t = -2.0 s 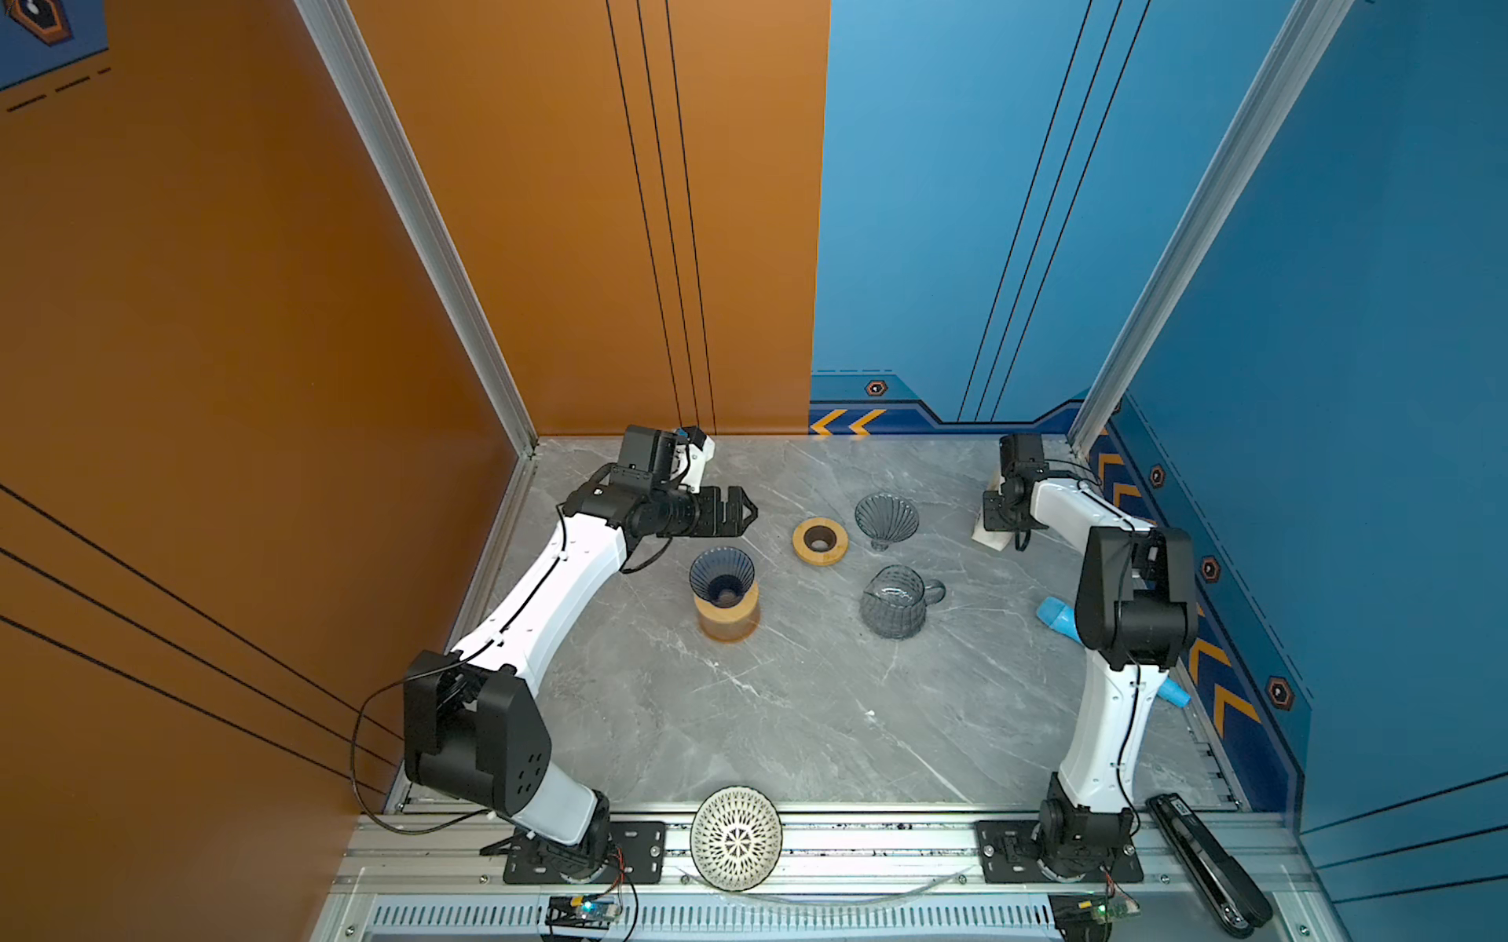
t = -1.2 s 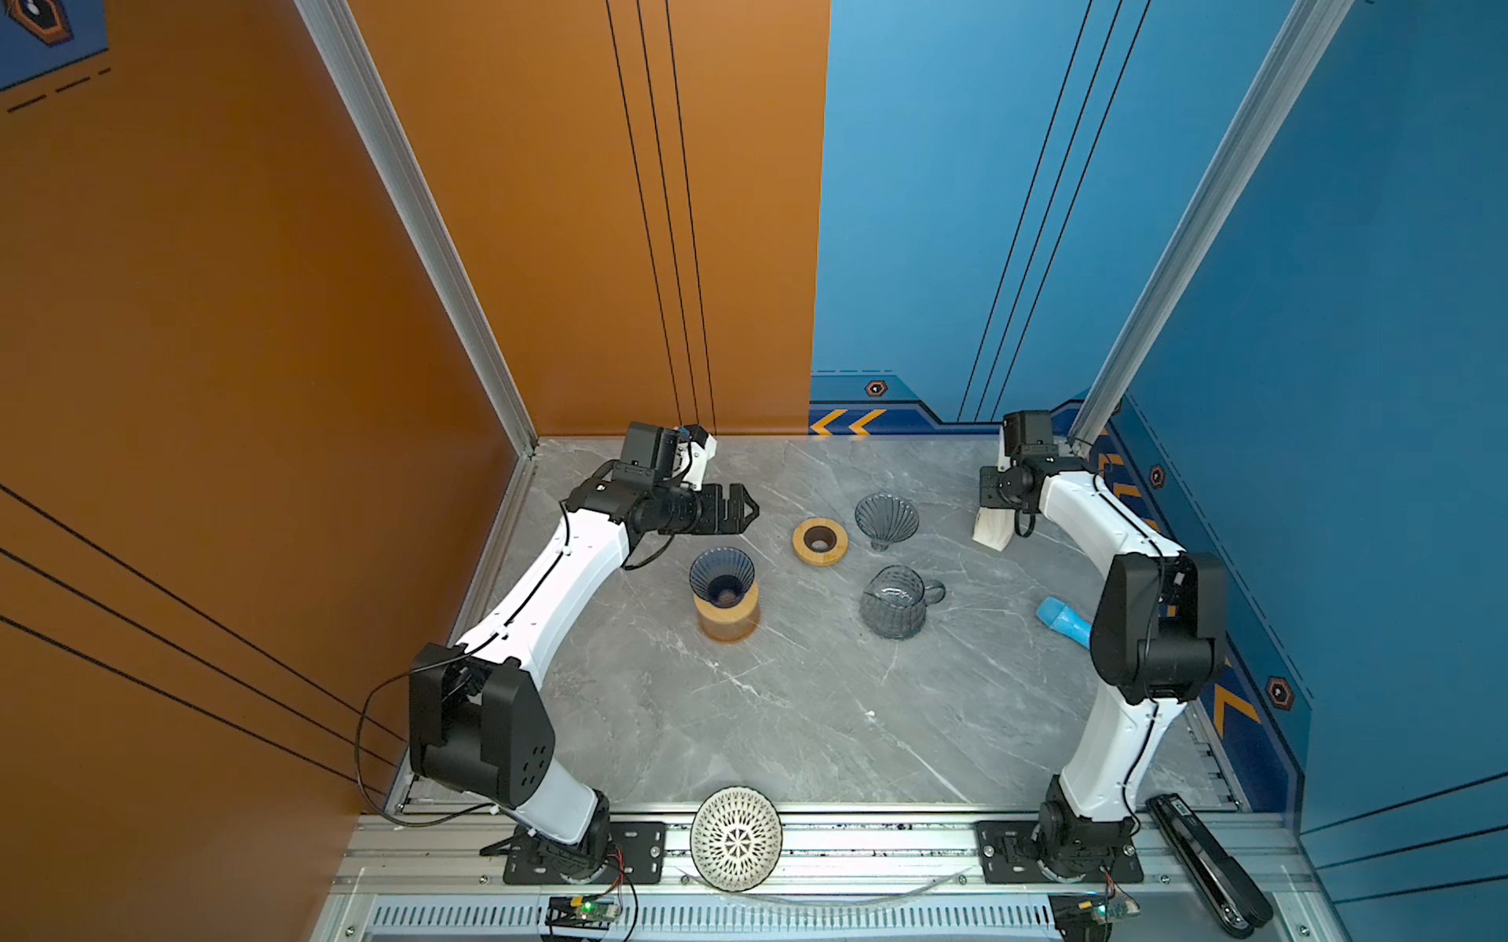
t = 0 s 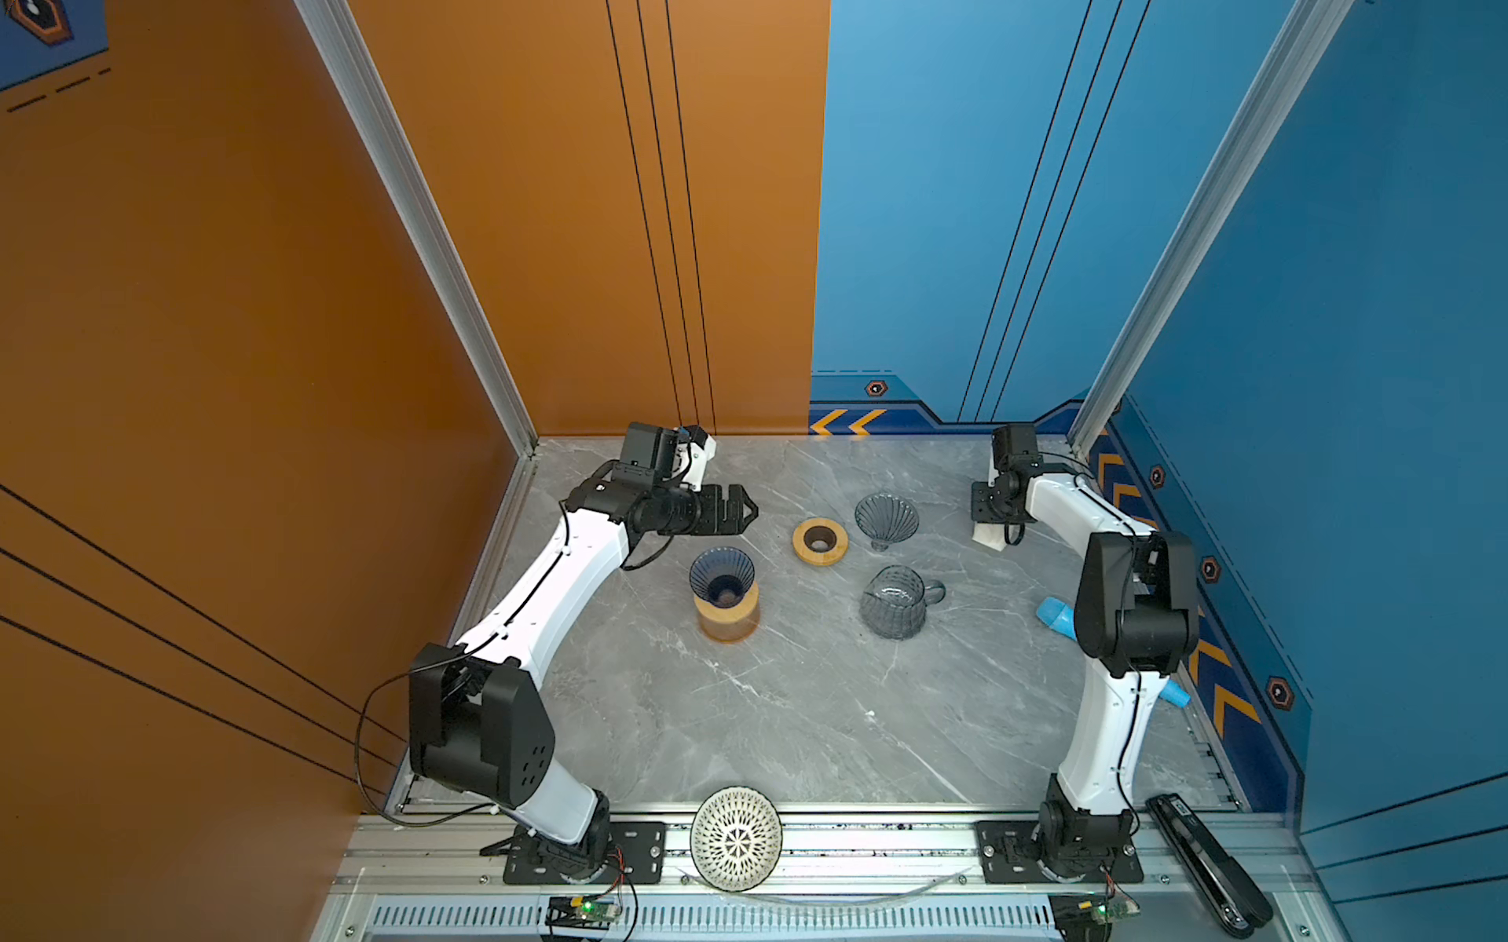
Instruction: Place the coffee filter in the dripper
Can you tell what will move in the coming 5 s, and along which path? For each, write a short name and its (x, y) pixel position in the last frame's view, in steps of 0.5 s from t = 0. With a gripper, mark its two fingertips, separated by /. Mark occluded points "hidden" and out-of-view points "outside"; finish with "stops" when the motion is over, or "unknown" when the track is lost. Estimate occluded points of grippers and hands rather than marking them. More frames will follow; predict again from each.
white paper coffee filter: hidden hidden hidden hidden hidden (992, 532) (993, 532) (996, 530) (990, 531) (954, 527) (868, 527)
robot's left gripper: (705, 514)/(755, 512) (705, 515)/(755, 512) (705, 516)/(755, 513) (705, 517)/(755, 514) (706, 518)/(756, 516) (707, 519)/(757, 516) (708, 518)/(758, 516) (710, 519)/(760, 517) (708, 511)/(759, 510) (690, 511)/(742, 512) (666, 530)/(718, 529)
robot's right gripper: (988, 510)/(999, 511) (988, 517)/(998, 517) (993, 513)/(998, 513) (995, 515)/(997, 515) (995, 515)/(997, 516) (989, 518)/(995, 519) (990, 518)/(994, 518) (997, 518)/(998, 518) (997, 515)/(999, 515) (961, 515)/(962, 514) (856, 517)/(858, 516)

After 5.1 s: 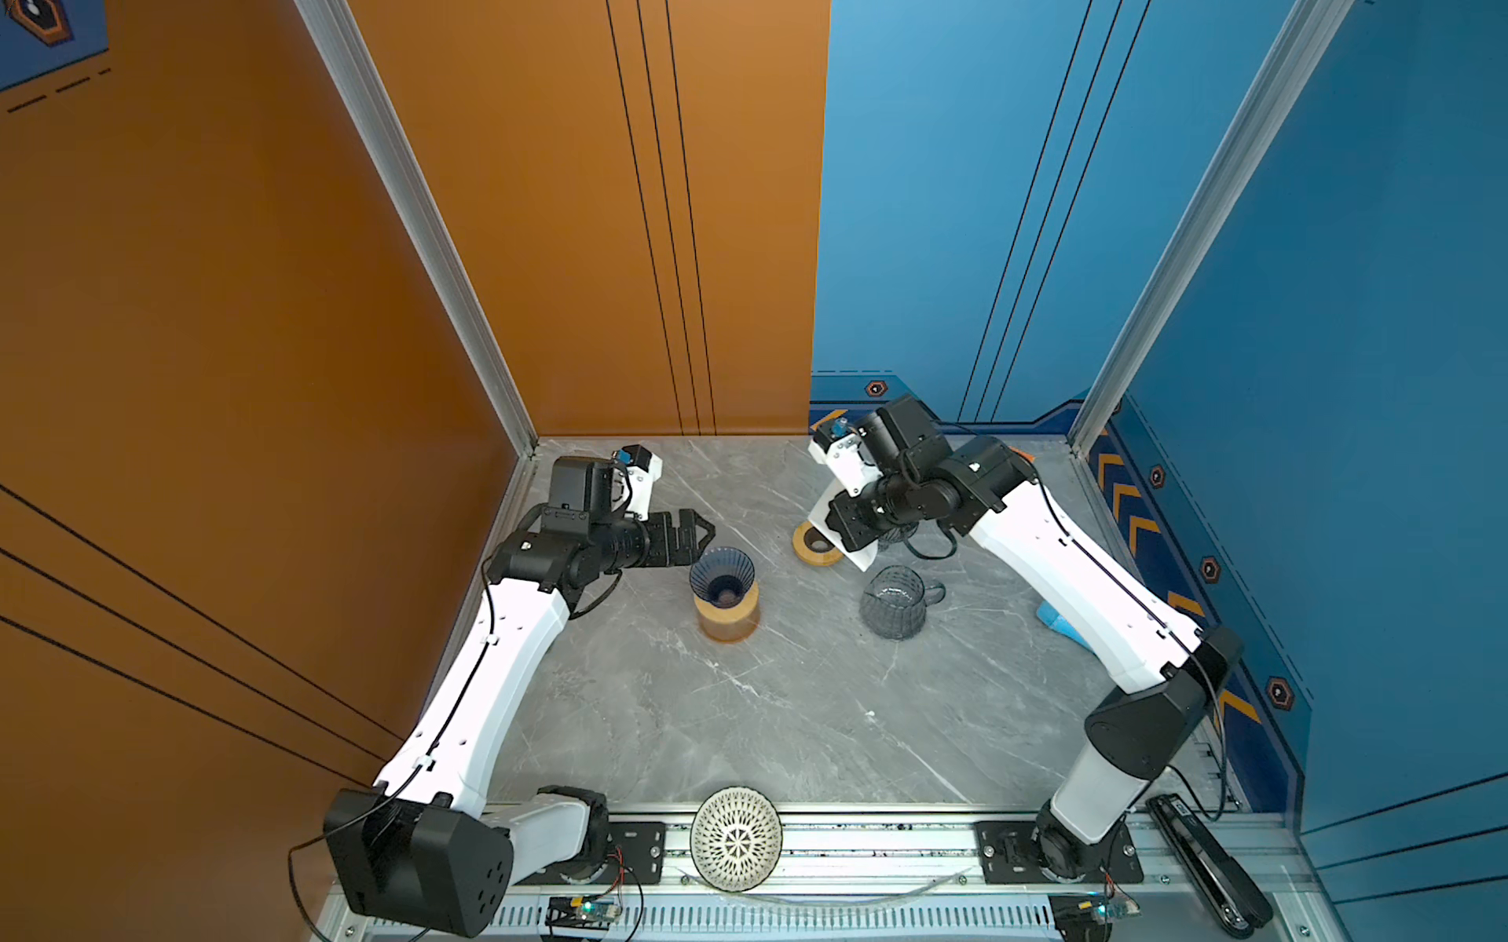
white paper coffee filter: (844, 528) (768, 563) (754, 572) (740, 574) (727, 574) stops
robot's left gripper: (659, 534)/(713, 531) (639, 554)/(692, 548) (638, 563)/(691, 556) (638, 567)/(692, 559) (649, 564)/(697, 549) (665, 566)/(708, 550) (682, 567)/(708, 557) (690, 560)/(705, 554) (690, 560)/(707, 554) (688, 571)/(710, 565) (687, 576)/(710, 571)
robot's right gripper: (832, 522)/(833, 521) (750, 553)/(751, 552) (735, 569)/(739, 566) (715, 577)/(728, 567) (703, 576)/(720, 564) (708, 561)/(730, 546) (716, 550)/(739, 535) (721, 555)/(740, 544) (733, 550)/(752, 540) (741, 554)/(761, 543) (746, 562)/(766, 552)

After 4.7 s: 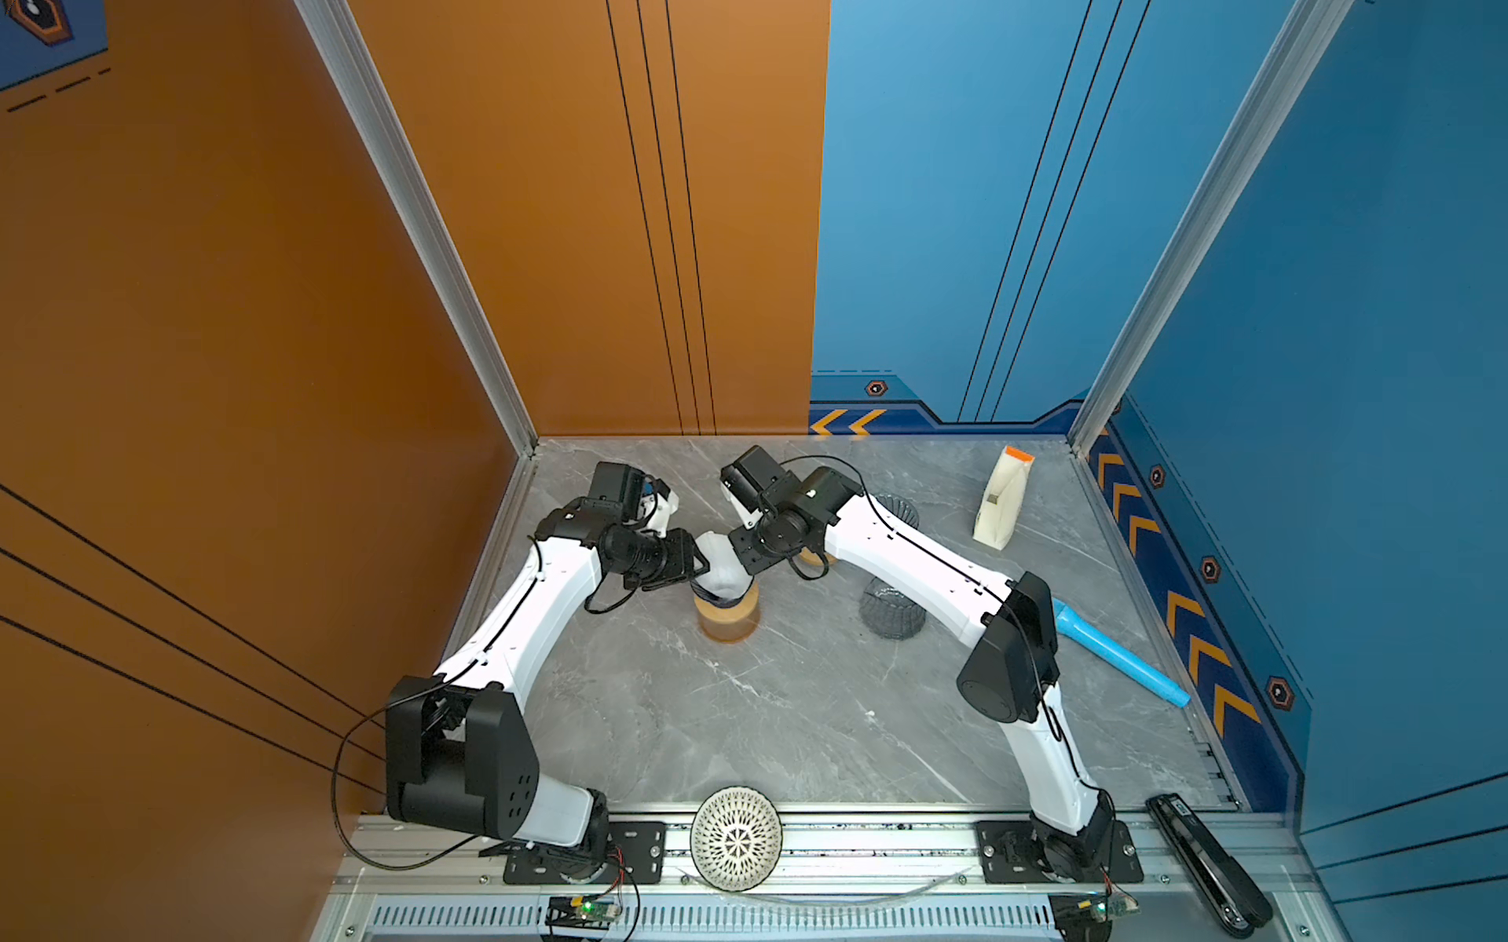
robot's left gripper: (687, 574)/(710, 568) (686, 579)/(708, 574) (687, 585)/(709, 580) (687, 586)/(709, 581) (687, 572)/(711, 567) (677, 547)/(708, 541) (661, 548)/(711, 541) (699, 515)/(751, 515) (782, 519)/(836, 522) (809, 515)/(860, 514) (795, 513)/(842, 513)
robot's right gripper: (744, 555)/(763, 545) (747, 563)/(766, 553) (746, 567)/(766, 556) (744, 571)/(765, 560) (736, 571)/(762, 557) (757, 523)/(786, 512) (822, 526)/(854, 524) (859, 535)/(906, 529) (908, 555)/(971, 550) (933, 569)/(994, 568) (937, 567)/(998, 566)

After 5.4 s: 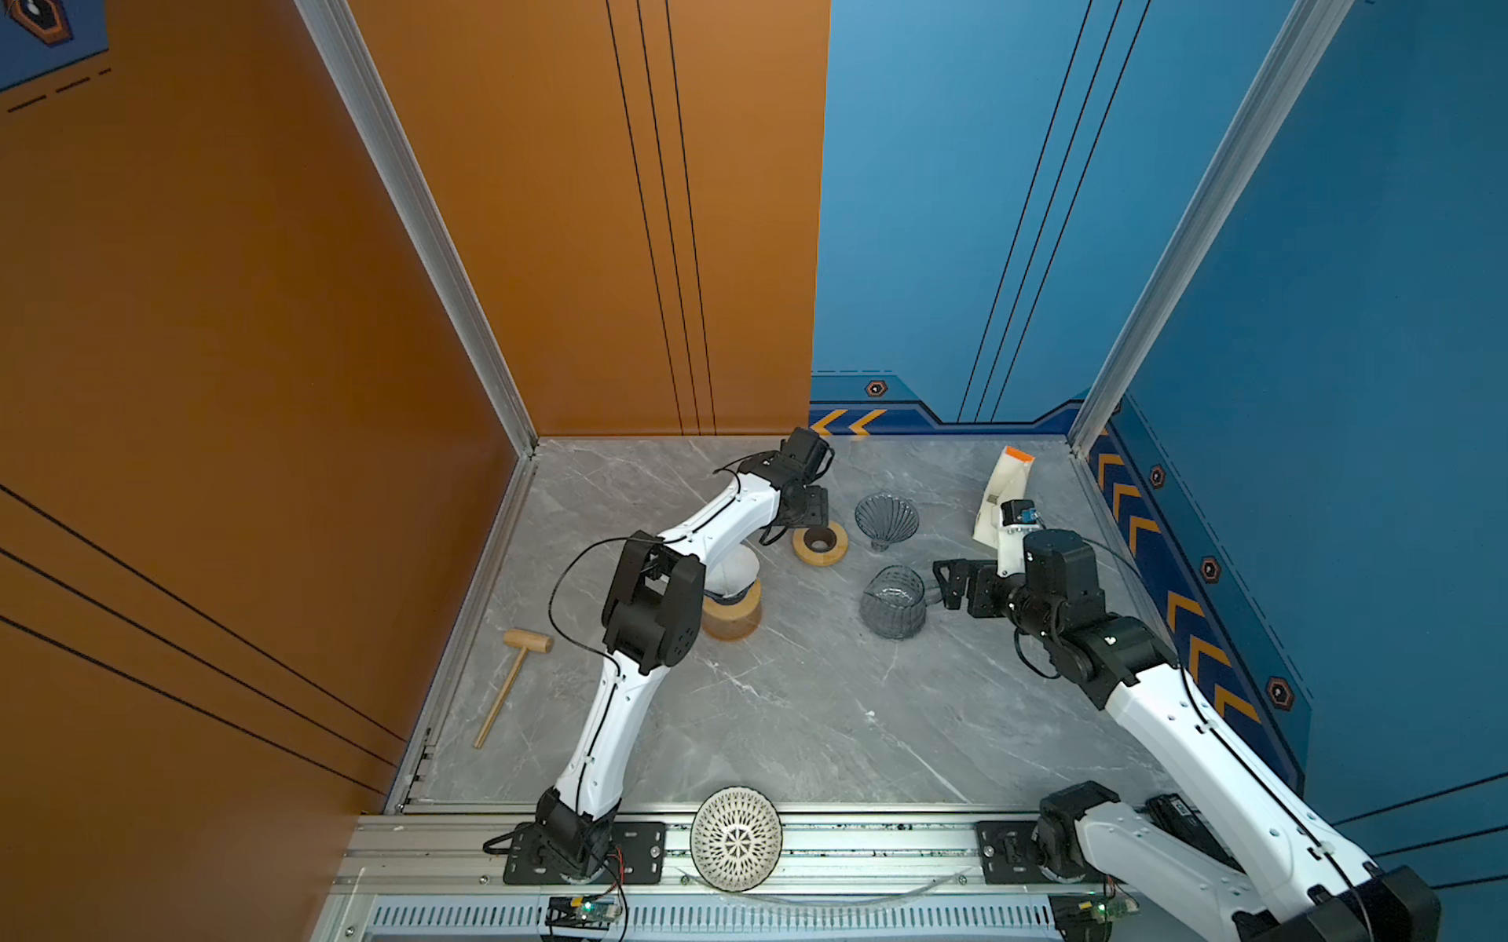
wooden ring holder: (820, 542) (820, 542) (820, 542) (823, 544) (825, 544) (827, 543) (827, 535) (826, 524) (842, 524) (870, 546) (895, 571)
robot's left gripper: (779, 516)/(820, 515) (788, 532)/(824, 532) (795, 540)/(824, 539) (797, 548)/(820, 547) (802, 543)/(819, 542) (802, 542)/(817, 540) (802, 533)/(817, 531) (797, 523)/(813, 521) (810, 518)/(826, 517) (840, 549)/(855, 550) (869, 567)/(884, 569)

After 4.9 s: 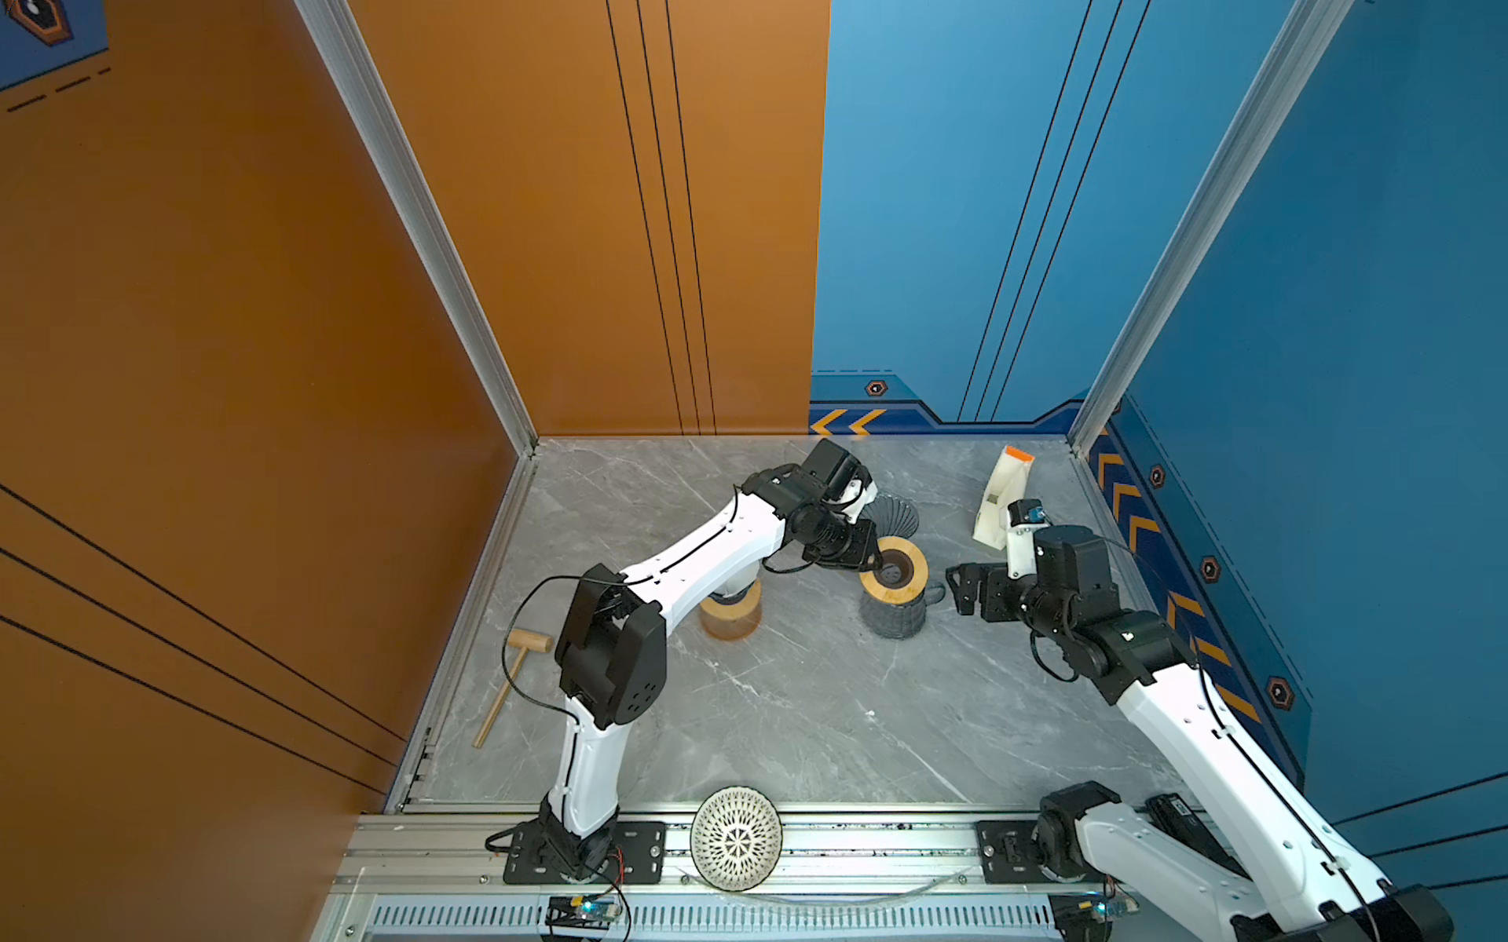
robot's left gripper: (866, 564)/(882, 565) (873, 575)/(888, 576) (879, 577)/(894, 577) (877, 577)/(898, 577) (869, 563)/(897, 563) (842, 511)/(886, 518) (801, 522)/(856, 536) (799, 528)/(854, 541) stops
robot's right gripper: (951, 573)/(1014, 571) (952, 575)/(1014, 572) (952, 574)/(1015, 572) (953, 575)/(1015, 572) (945, 561)/(1007, 559) (924, 528)/(975, 536) (916, 513)/(952, 522) (906, 513)/(937, 523) (896, 522)/(921, 530) (894, 530)/(911, 535) (897, 527)/(901, 529)

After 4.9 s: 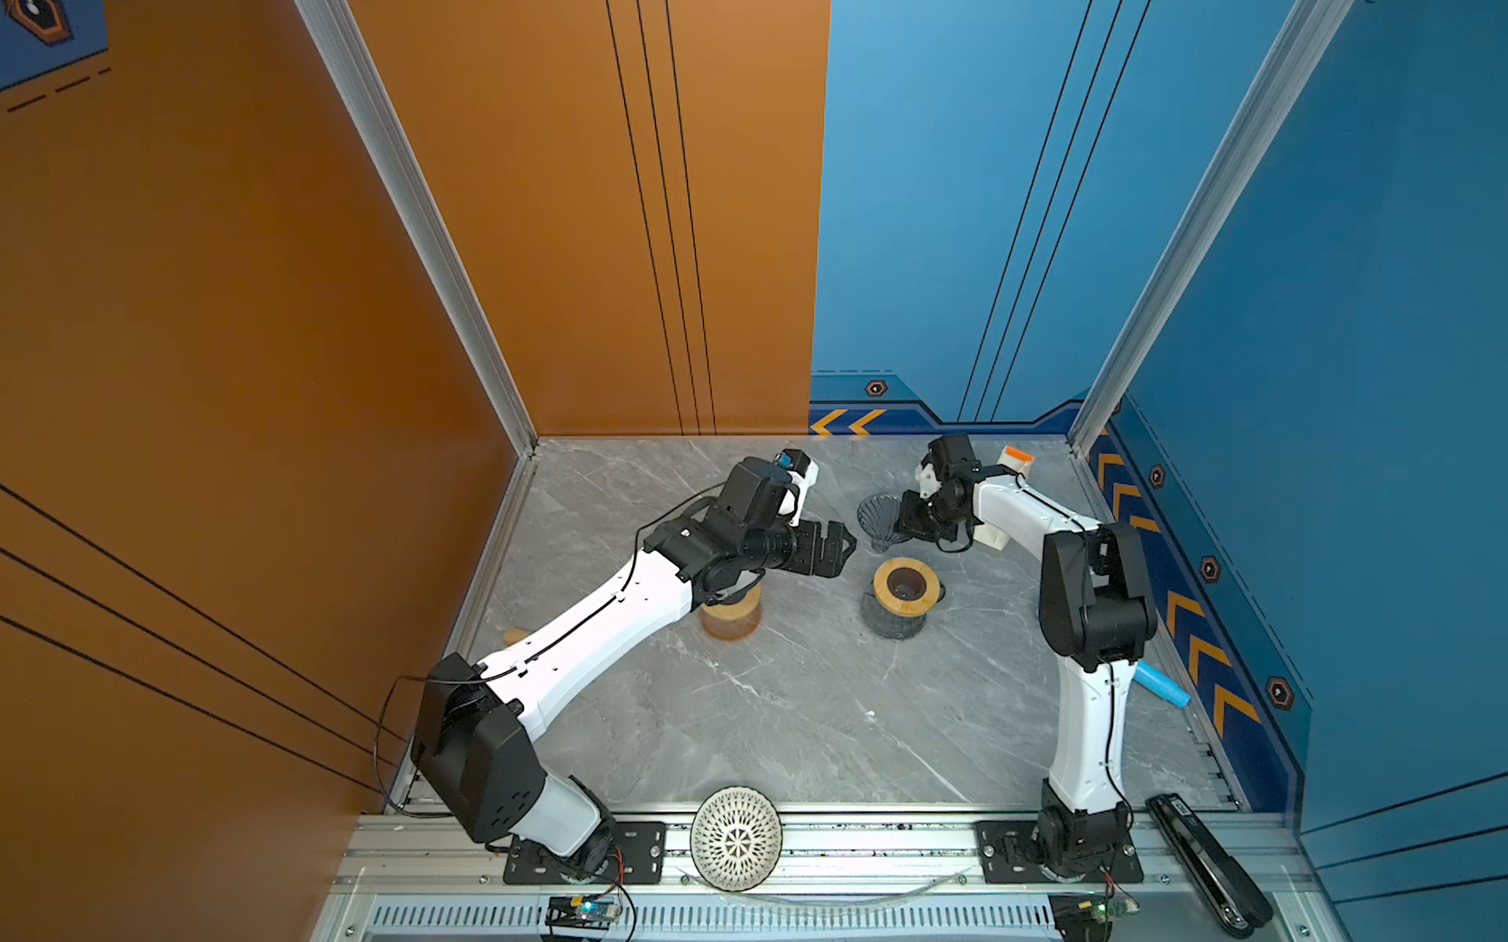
gray ribbed glass dripper: (888, 518) (888, 514) (902, 492) (919, 507) (925, 542) (917, 564) (910, 567) (900, 570) (887, 574) stops
robot's left gripper: (798, 534)/(853, 544) (797, 538)/(852, 548) (803, 523)/(858, 534) (810, 525)/(864, 536) (812, 528)/(865, 539) (814, 529)/(866, 540) (812, 528)/(864, 538) (804, 530)/(856, 539) (807, 530)/(857, 539) (823, 532)/(869, 539) (835, 549)/(863, 552)
robot's right gripper: (897, 528)/(905, 531) (899, 525)/(903, 526) (913, 494)/(917, 495) (928, 503)/(932, 504) (936, 554)/(940, 555) (930, 573)/(933, 574) (927, 570)/(930, 571) (913, 576)/(917, 577) (896, 578)/(901, 579) (899, 568)/(915, 572) (917, 567)/(925, 569)

